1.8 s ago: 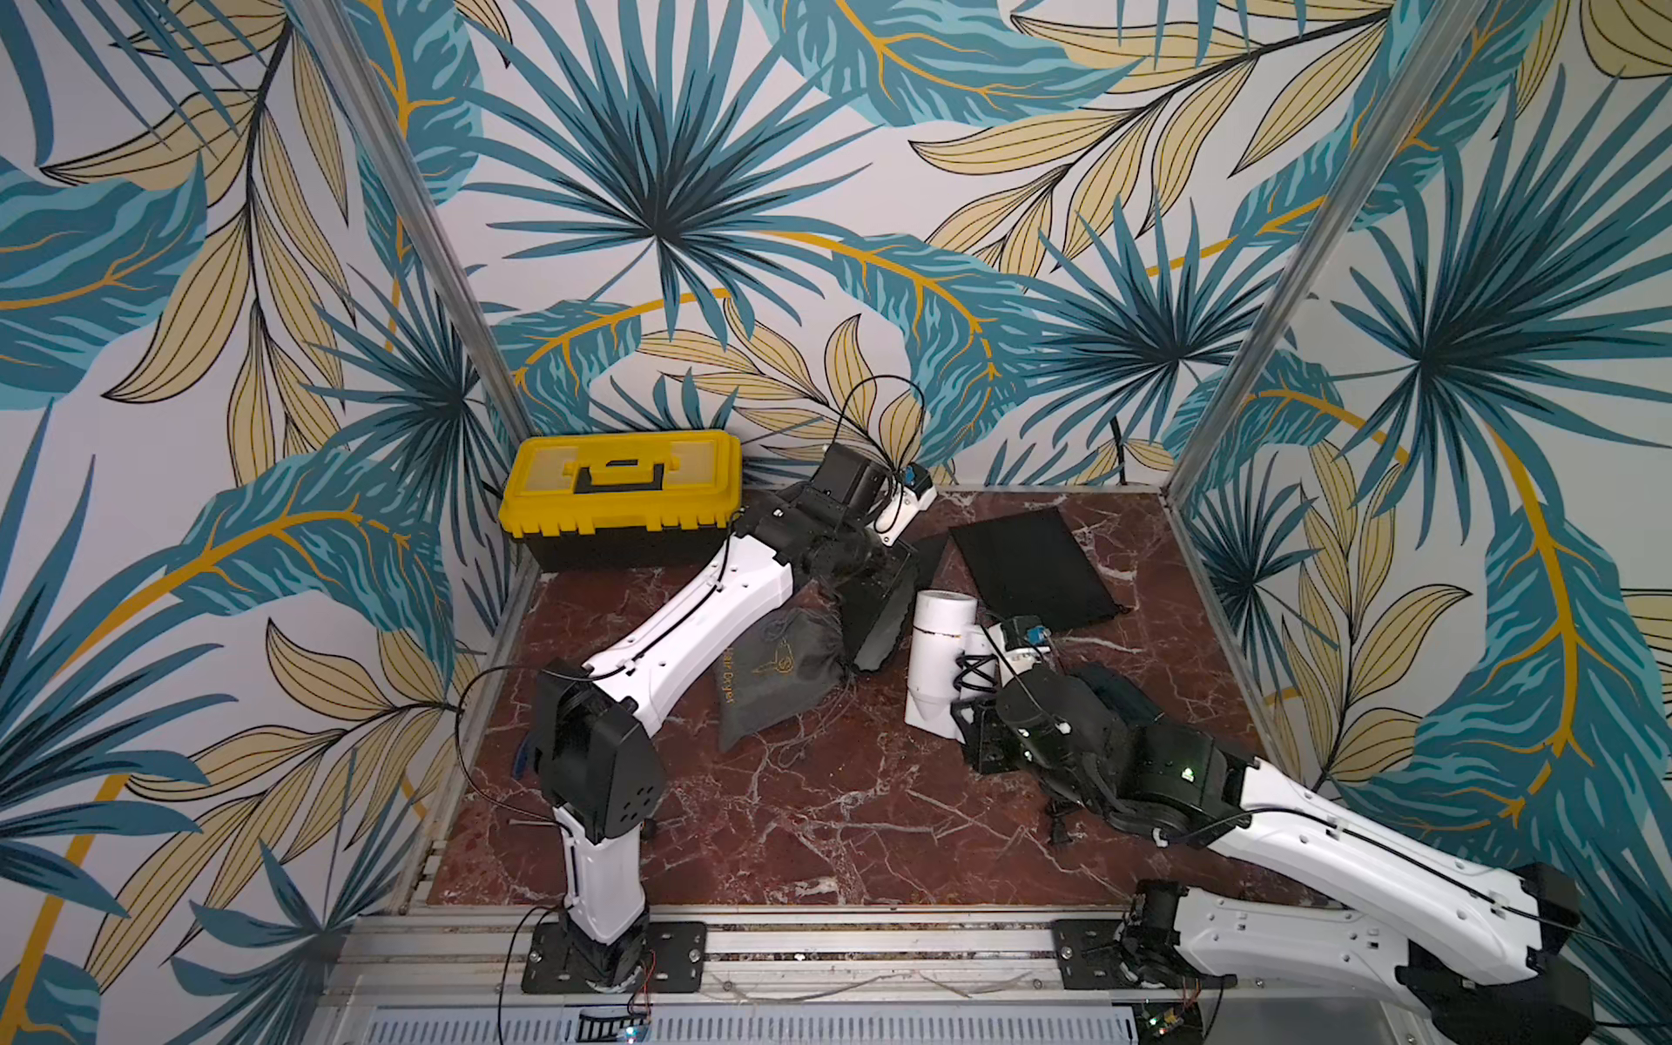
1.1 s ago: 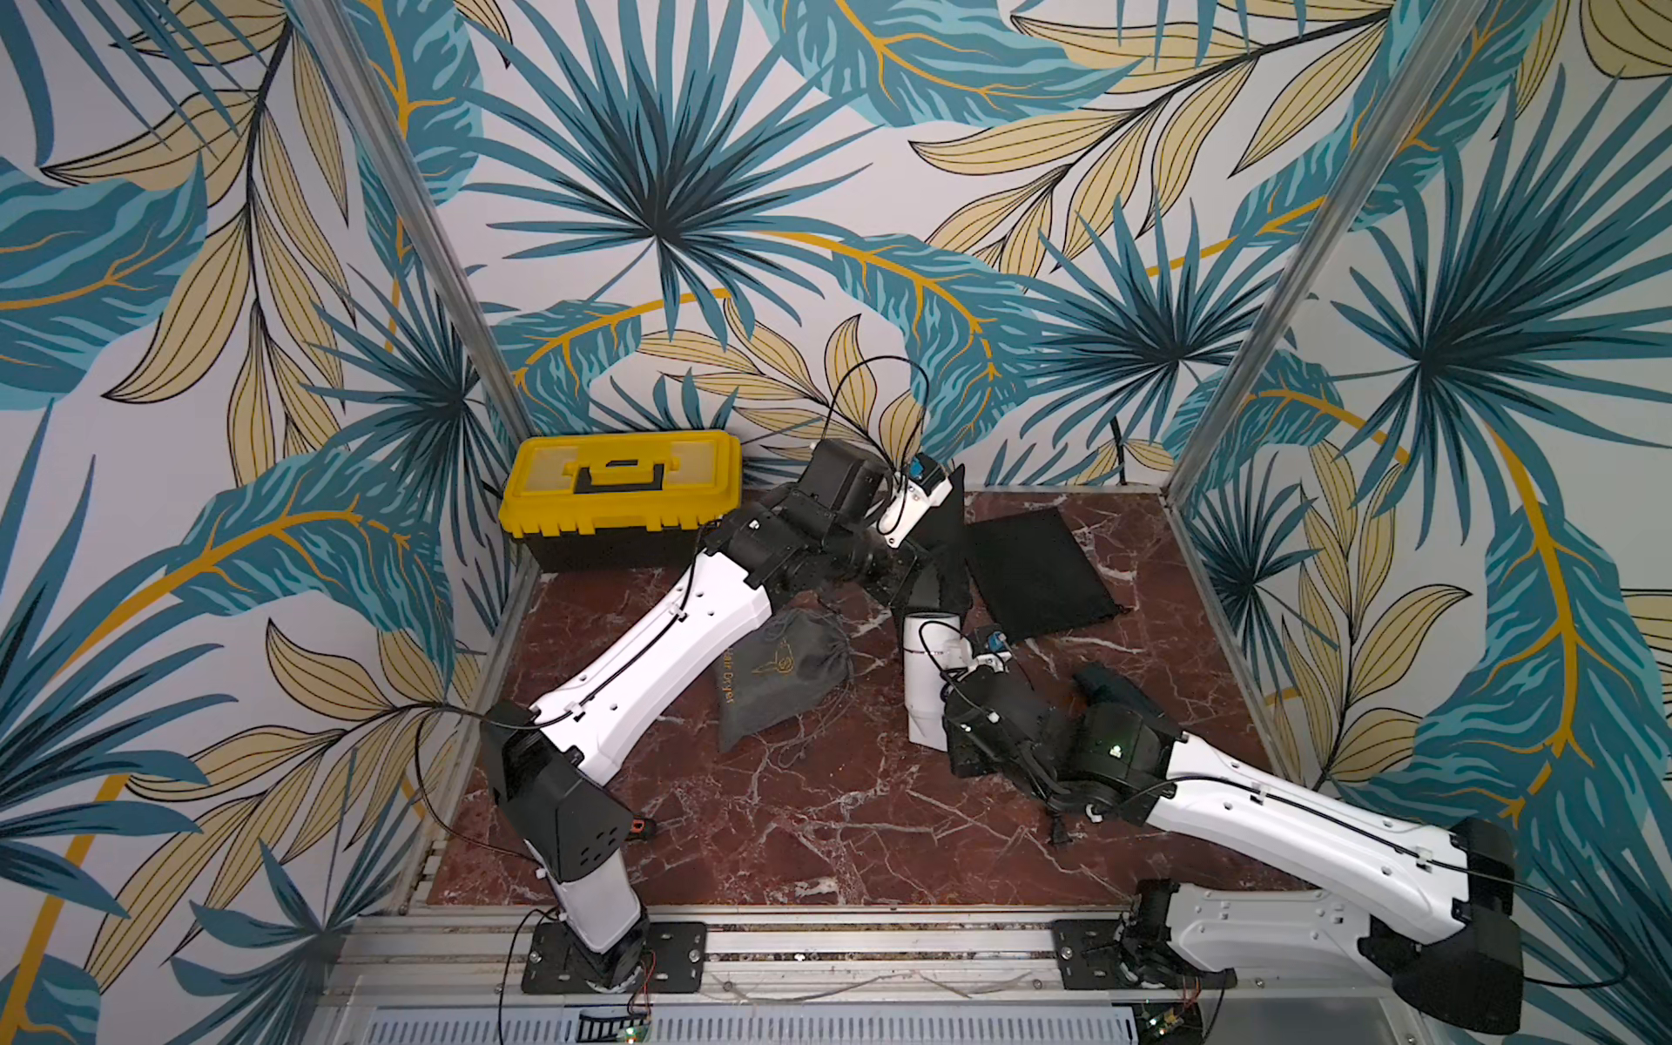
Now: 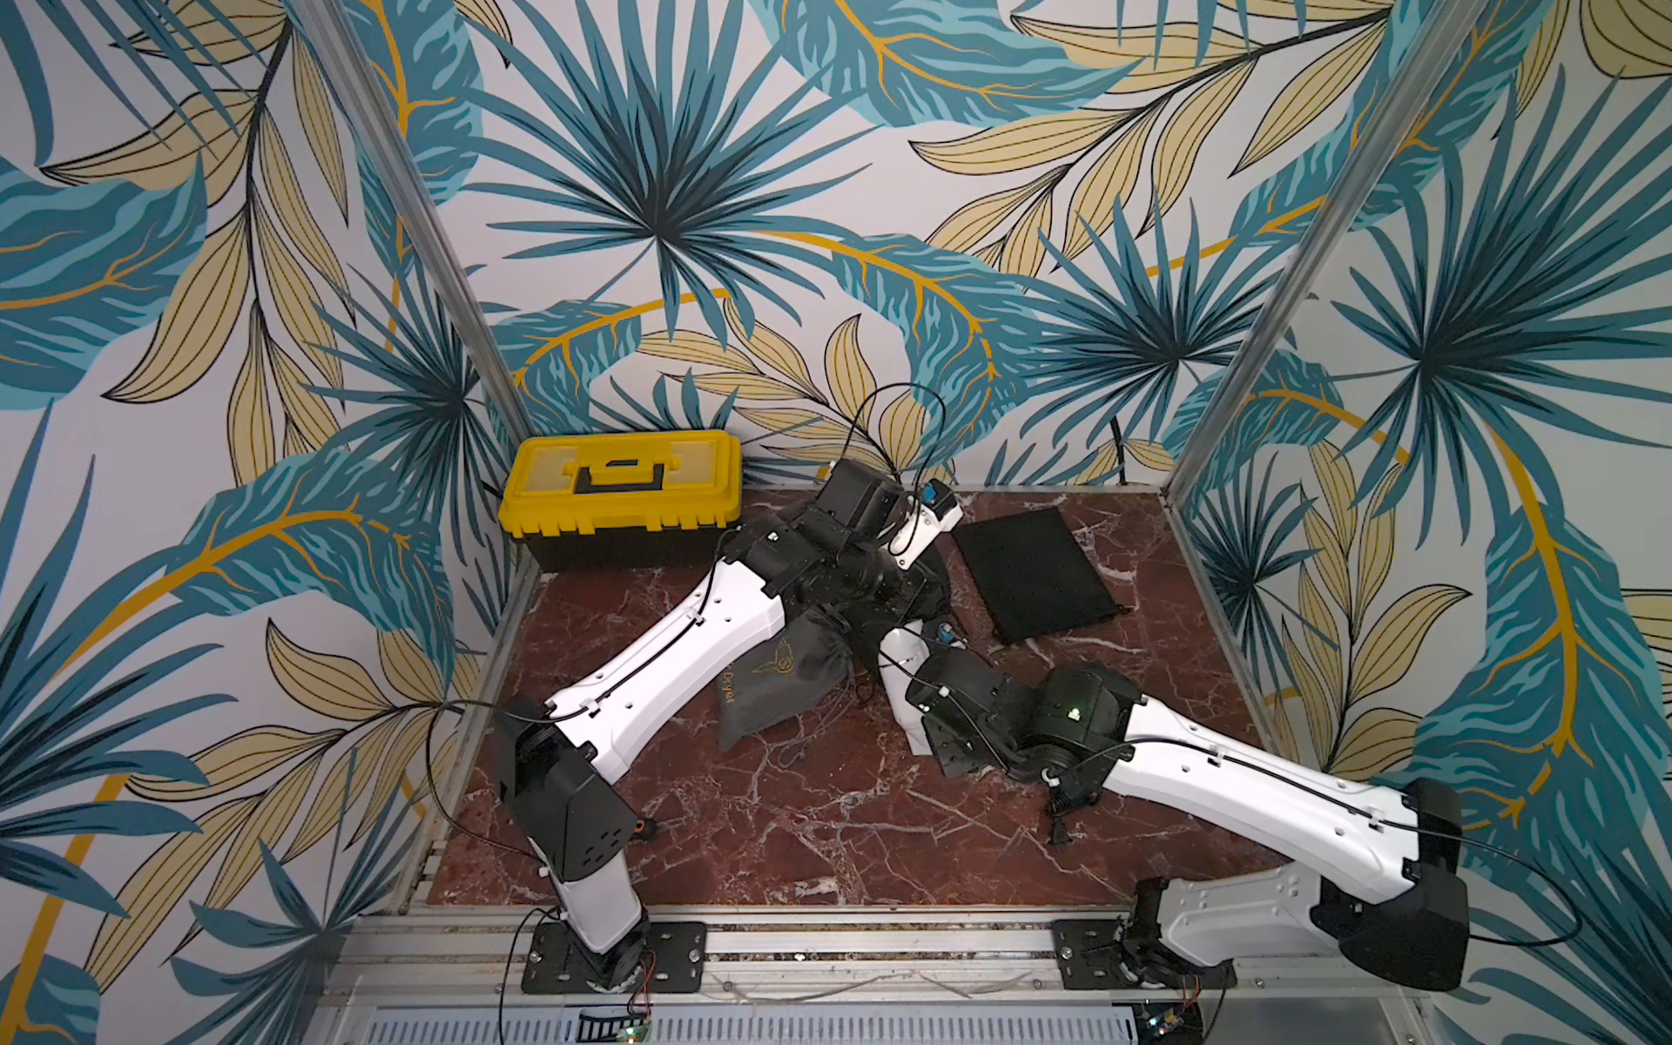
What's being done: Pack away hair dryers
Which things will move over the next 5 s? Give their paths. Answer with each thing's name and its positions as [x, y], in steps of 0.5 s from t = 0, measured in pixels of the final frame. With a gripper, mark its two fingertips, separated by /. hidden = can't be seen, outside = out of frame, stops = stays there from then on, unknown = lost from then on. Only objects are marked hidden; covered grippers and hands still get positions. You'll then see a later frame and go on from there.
black drawstring bag: [901, 601] [921, 596] [933, 590] [937, 586] [934, 586] [933, 589] [946, 595] [955, 601] [955, 604] [943, 617] [930, 634]
robot's left gripper: [933, 596]/[934, 596] [941, 615]/[941, 615] [946, 620]/[946, 620] [951, 633]/[951, 633] [955, 636]/[955, 636] [963, 655]/[963, 655] [966, 671]/[966, 671] [971, 673]/[971, 673] [959, 661]/[959, 662] stops
robot's right gripper: [932, 718]/[954, 708] [944, 714]/[966, 706] [939, 713]/[960, 708] [937, 702]/[958, 699] [933, 697]/[952, 697] [937, 703]/[957, 702] [945, 696]/[965, 696] [950, 697]/[970, 698] [954, 689]/[975, 693] [938, 690]/[958, 693] [932, 683]/[961, 688]

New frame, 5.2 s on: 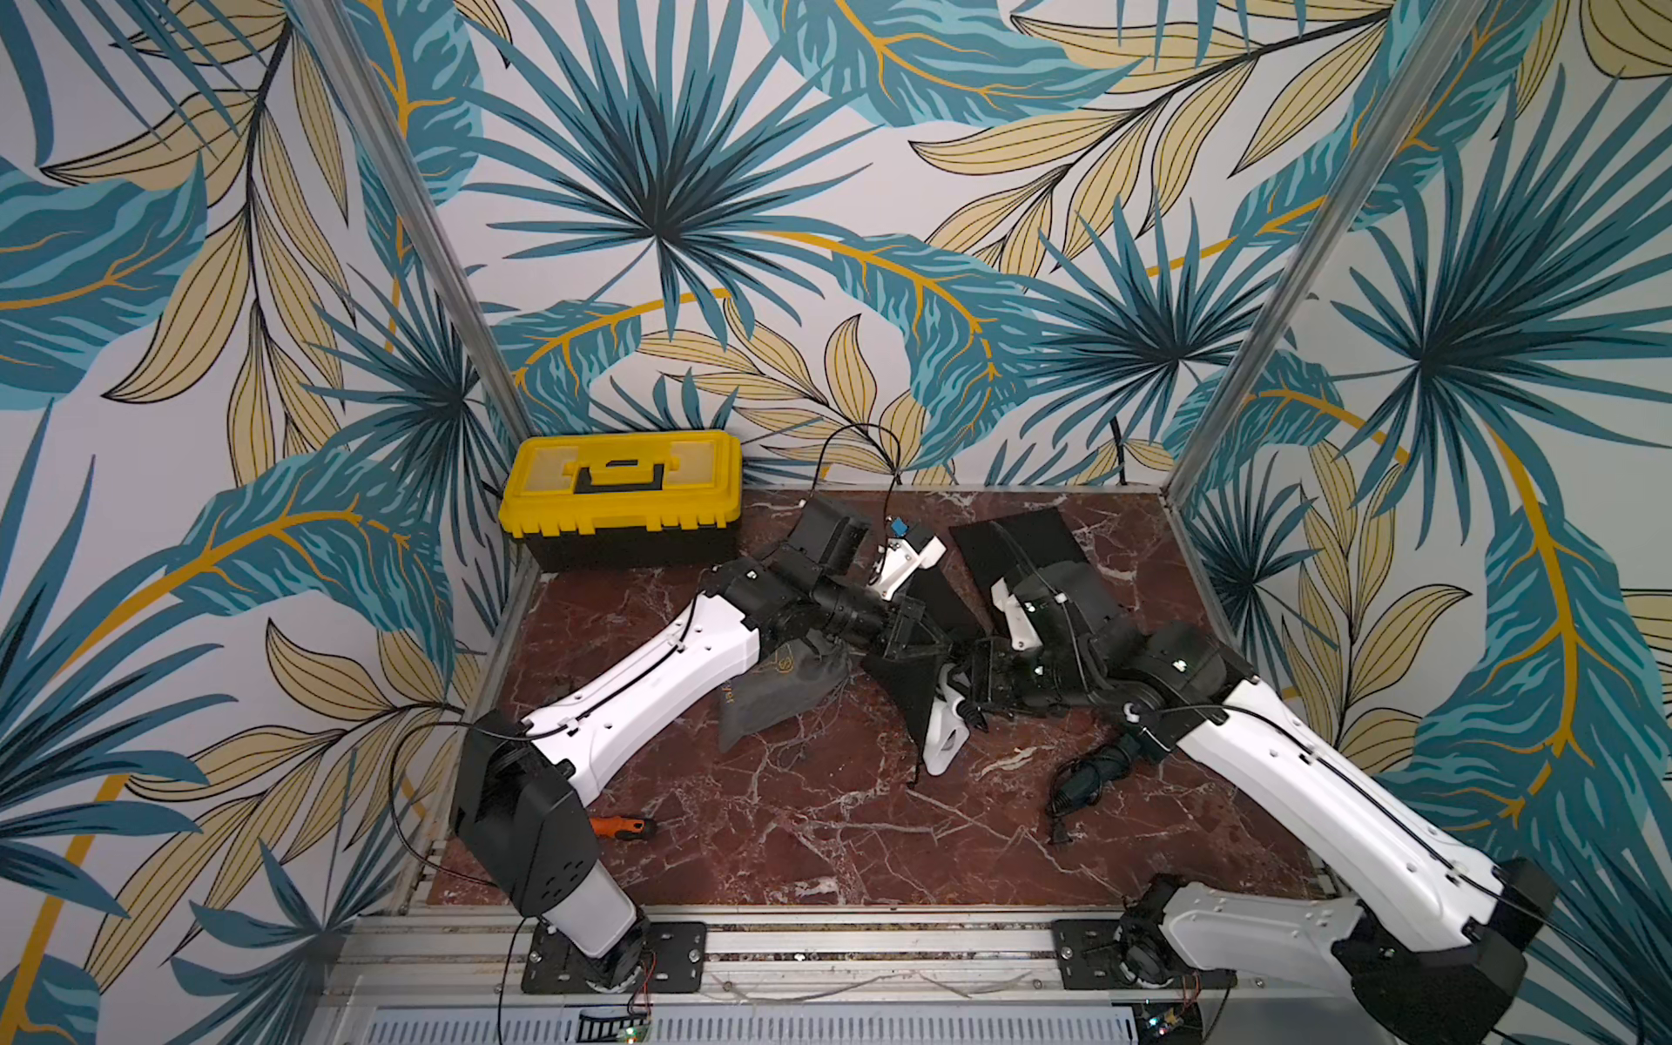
white hair dryer: [946, 716] [912, 666] [925, 679] [914, 671] [927, 671] [917, 667] [916, 656] [925, 645] [913, 637] [903, 643] [902, 657]
black drawstring bag: [925, 640] [899, 609] [909, 627] [909, 622] [907, 630] [902, 623] [914, 618] [935, 617] [925, 622] [914, 635] [908, 651]
robot's left gripper: [947, 648]/[947, 648] [917, 603]/[917, 603] [923, 608]/[924, 608] [929, 606]/[929, 606] [928, 601]/[928, 601] [923, 590]/[924, 590] [925, 579]/[925, 579] [915, 565]/[915, 565] [897, 571]/[897, 571] [880, 574]/[880, 574] [894, 595]/[894, 595]
robot's right gripper: [947, 672]/[977, 677] [991, 678]/[1020, 685] [964, 672]/[985, 680] [937, 652]/[958, 660] [948, 646]/[954, 648] [938, 648]/[954, 653] [937, 633]/[937, 633] [963, 633]/[963, 633] [972, 626]/[972, 626] [946, 636]/[946, 636] [931, 654]/[944, 655]

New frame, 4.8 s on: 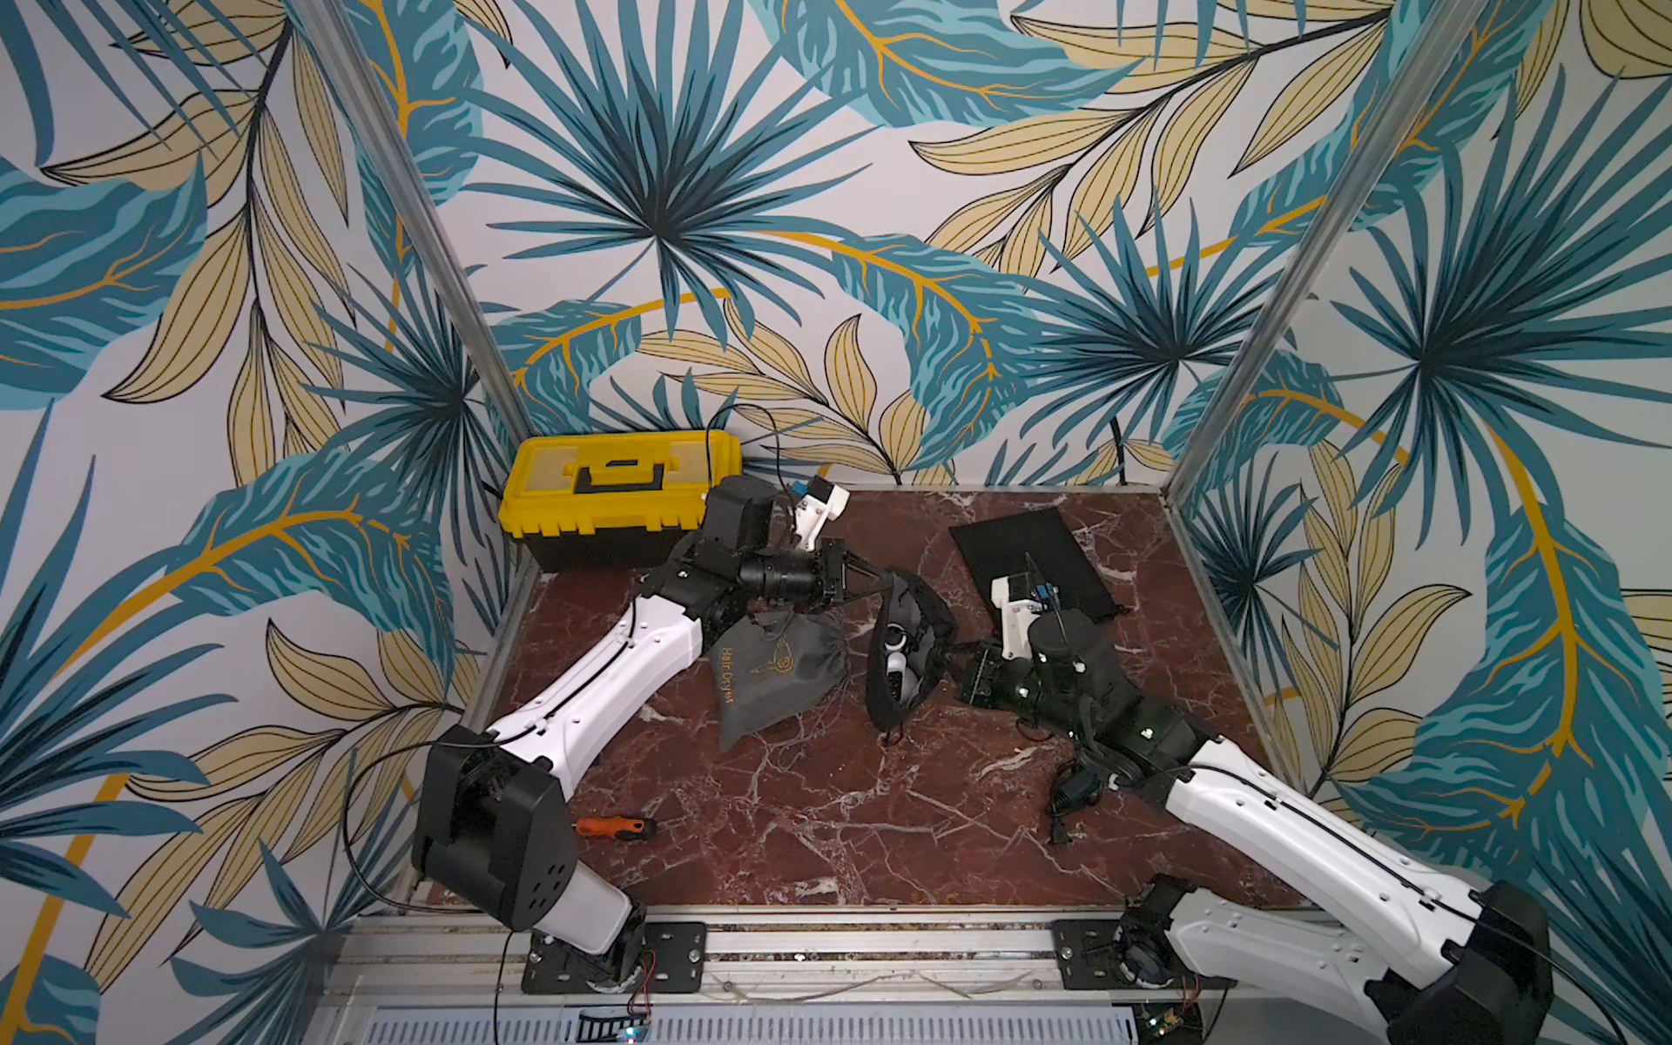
robot's left gripper: [891, 584]/[891, 584] [893, 600]/[893, 599] [894, 600]/[894, 600] [895, 602]/[895, 602] [892, 600]/[892, 600] [860, 593]/[860, 592] [813, 581]/[821, 570] [800, 533]/[821, 513] [849, 500]/[867, 520] [894, 564]/[902, 603] [891, 567]/[895, 603]
robot's right gripper: [938, 645]/[940, 645] [937, 671]/[963, 674] [925, 724]/[962, 721] [920, 707]/[959, 700] [944, 705]/[944, 705] [951, 677]/[952, 677] [896, 662]/[897, 662] [874, 662]/[874, 662] stops

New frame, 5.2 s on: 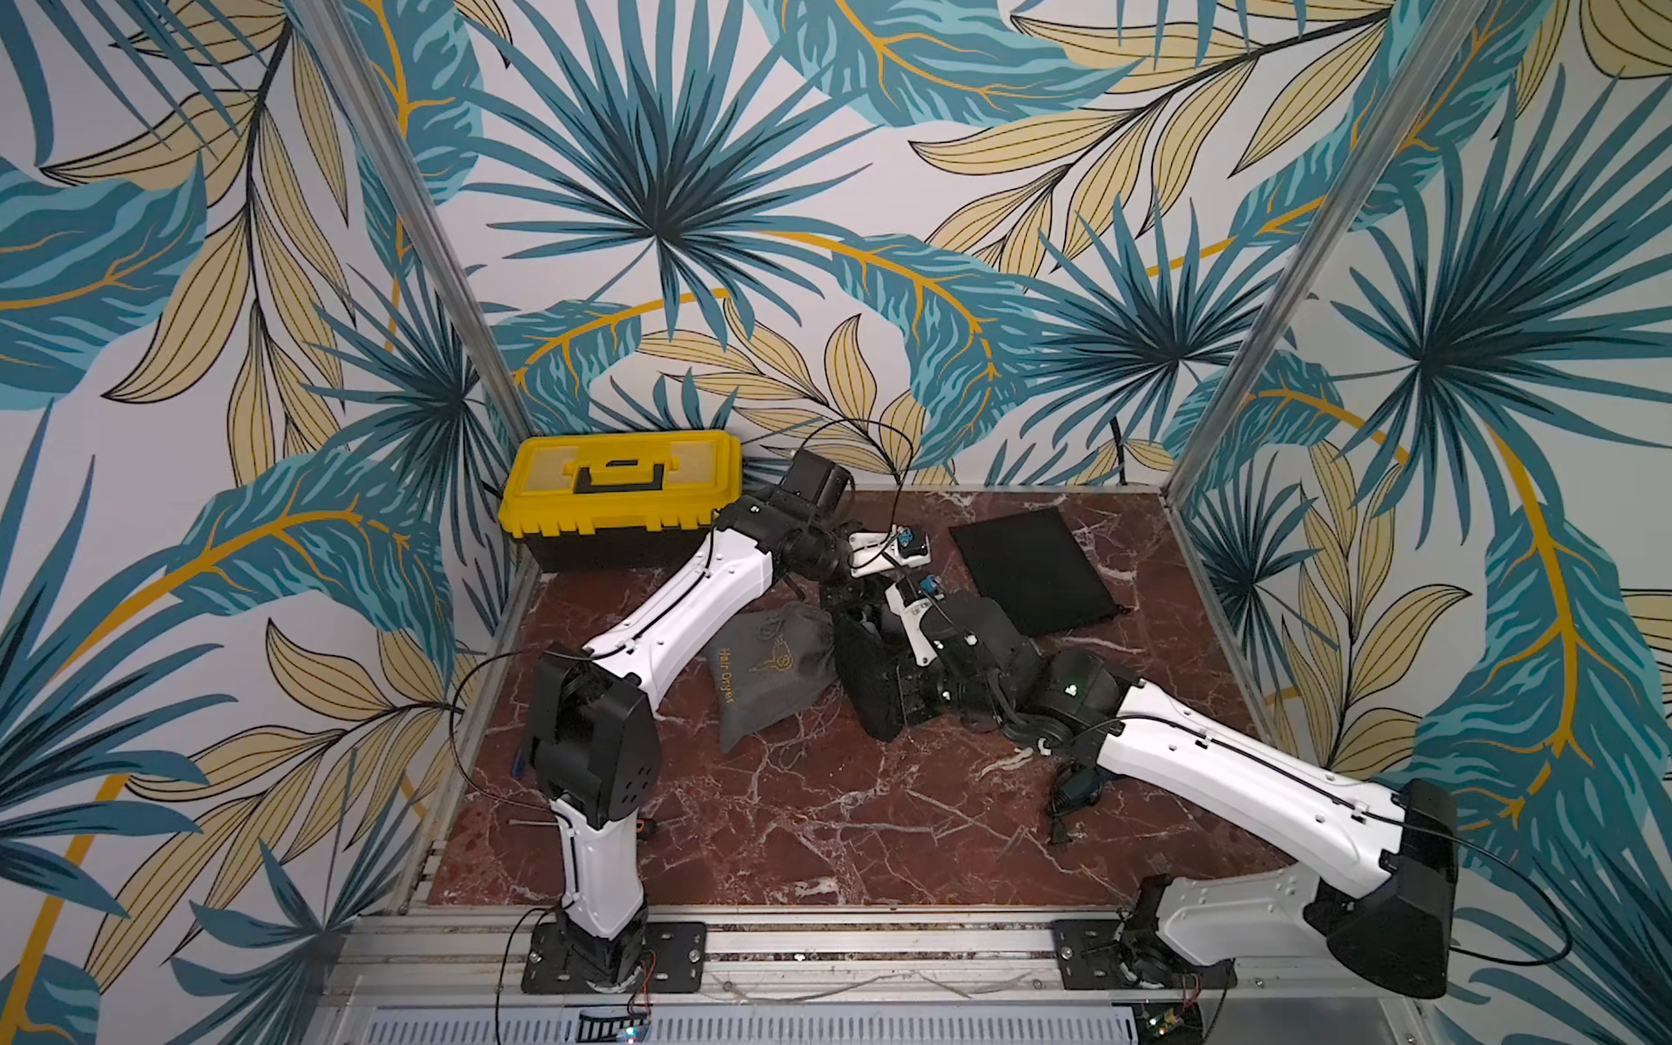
black drawstring bag: [875, 651] [875, 651] [875, 651] [882, 637] [885, 617] [881, 605] [890, 619] [889, 620] [871, 605] [858, 601] [842, 611]
robot's left gripper: [888, 575]/[891, 603] [894, 562]/[896, 583] [896, 573]/[896, 573] [868, 484]/[868, 484] [800, 421]/[800, 421] [754, 405]/[754, 405] [749, 410]/[749, 410] [762, 401]/[762, 401] [802, 374]/[802, 374] [761, 403]/[761, 403] [754, 561]/[754, 561]
robot's right gripper: [876, 666]/[876, 666] [876, 666]/[876, 666] [876, 666]/[877, 666] [926, 664]/[927, 663] [1011, 681]/[1012, 681] [1059, 696]/[1060, 696] [1115, 715]/[1116, 716] [1071, 696]/[1072, 696] [994, 597]/[994, 597] [935, 556]/[935, 556] [851, 640]/[861, 637]

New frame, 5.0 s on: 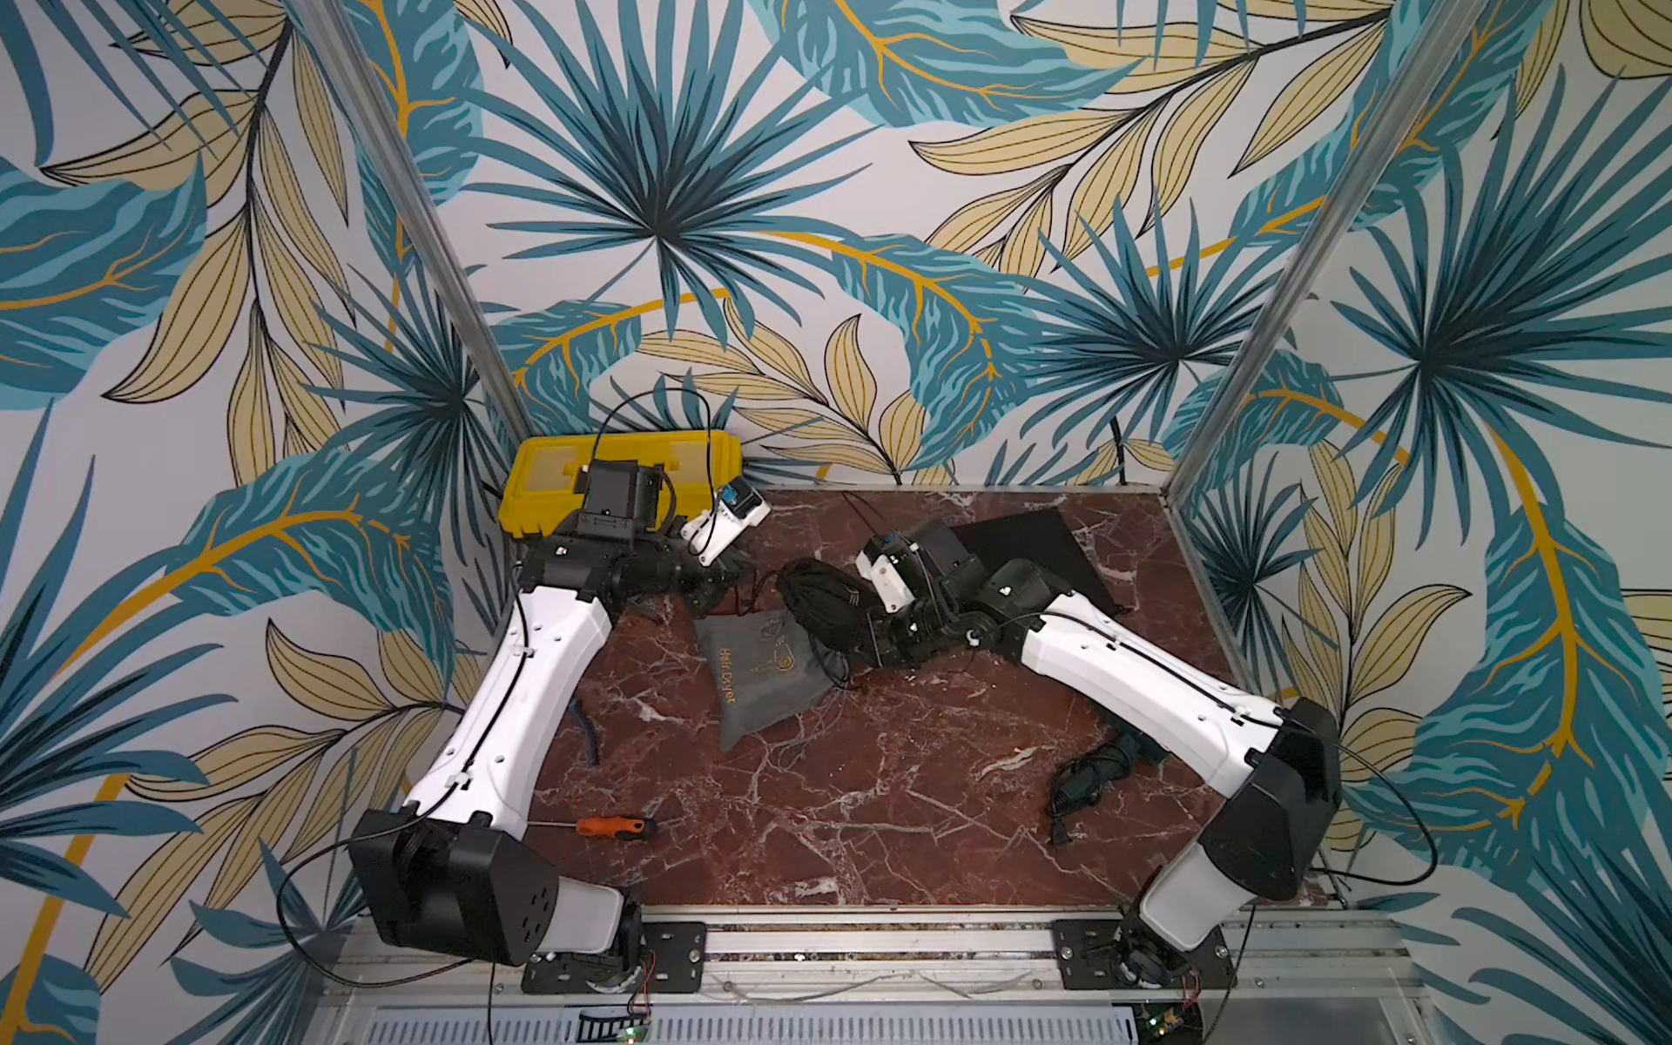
flat black pouch: [1032, 572] [1032, 572] [1032, 572] [1032, 572] [1032, 572] [1030, 574] [1017, 591] [1001, 613] [984, 634] stops
robot's left gripper: [753, 571]/[753, 571] [724, 579]/[761, 629] [770, 567]/[810, 624] [825, 585]/[859, 637] [803, 566]/[842, 618] [799, 573]/[839, 623] [800, 571]/[839, 622] [805, 569]/[844, 619] [824, 561]/[858, 613] stops
robot's right gripper: [847, 644]/[861, 641] [871, 654]/[905, 648] [1027, 676]/[1073, 693] [1030, 633]/[1033, 635] [1004, 577]/[1013, 582] [1007, 609]/[1018, 612] [976, 647]/[989, 649] [971, 657]/[1004, 665] [1069, 733]/[1109, 761] [1071, 763]/[1108, 795] [1075, 764]/[1093, 780]

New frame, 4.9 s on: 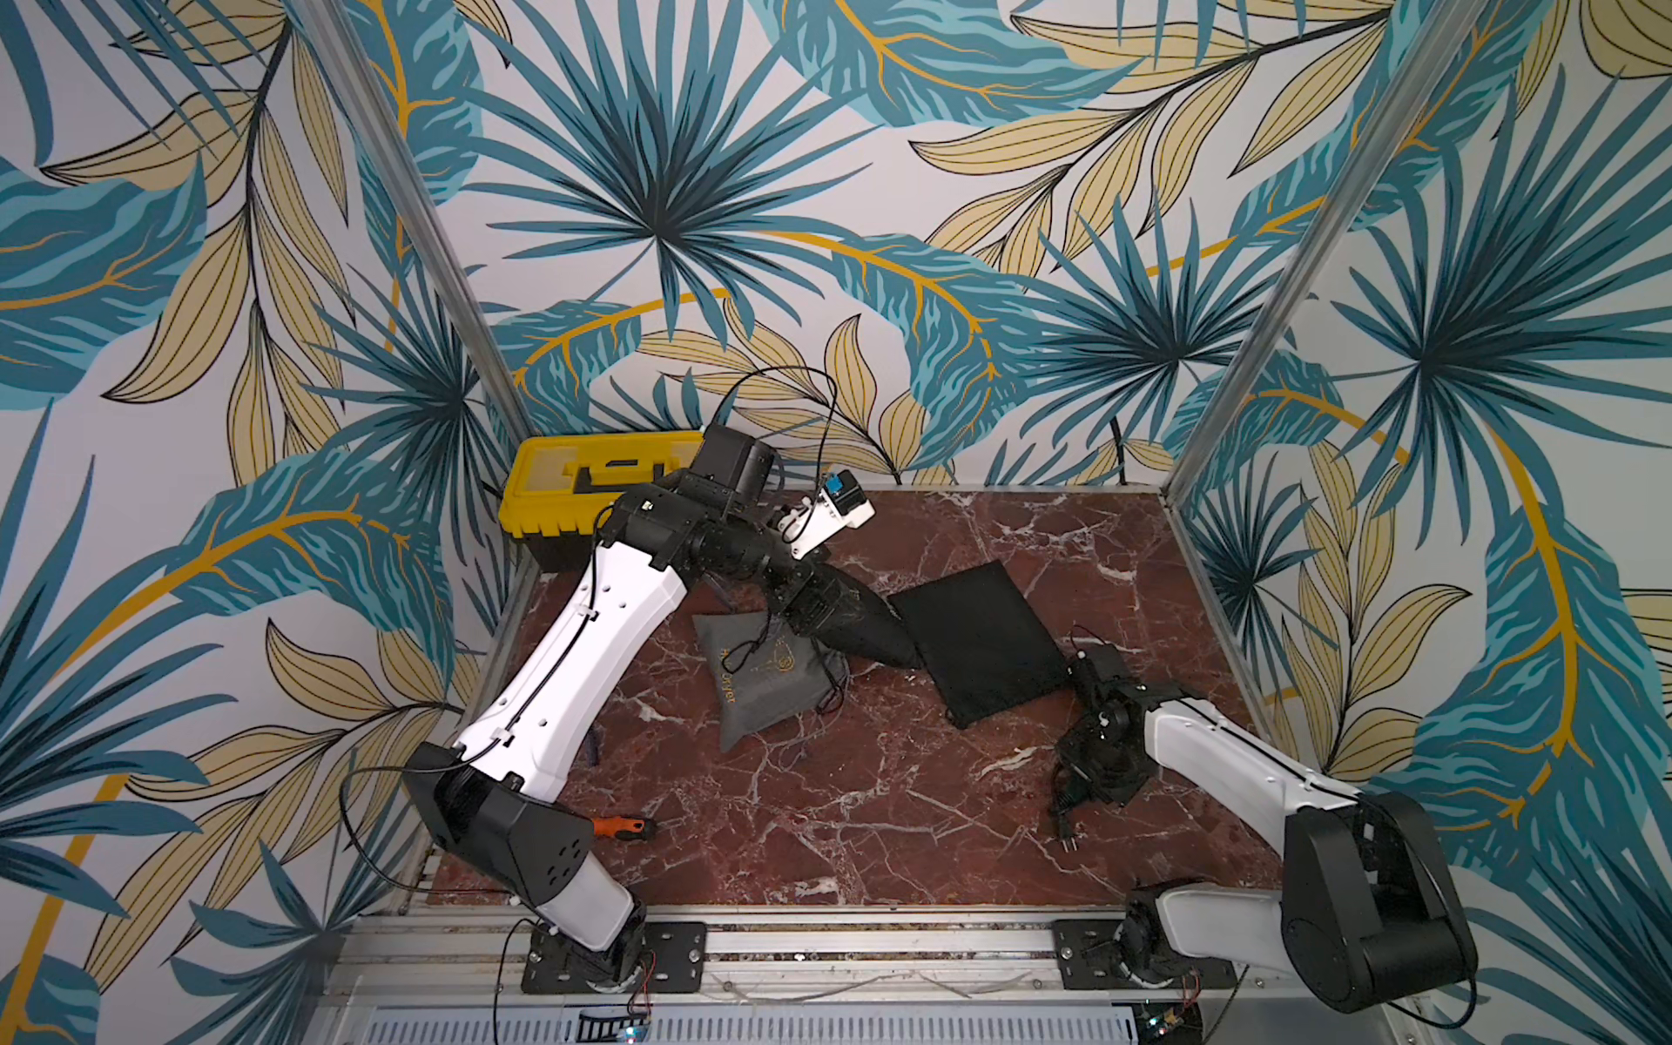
dark teal hair dryer: [1116, 734] [1121, 715] [1100, 661] [933, 598] [891, 583] [869, 585] [862, 585] [860, 585] stops
robot's left gripper: [832, 566]/[864, 618] [837, 545]/[873, 596] [842, 466]/[882, 508] [846, 481]/[872, 513] [837, 516]/[849, 545] [848, 543]/[849, 569] [857, 581]/[859, 619] [849, 576]/[853, 612] stops
robot's right gripper: [1075, 765]/[1093, 780] [1083, 759]/[1101, 775] [1077, 718]/[1099, 727] [966, 659]/[991, 652] [938, 643]/[963, 630] [922, 635]/[946, 619] stops

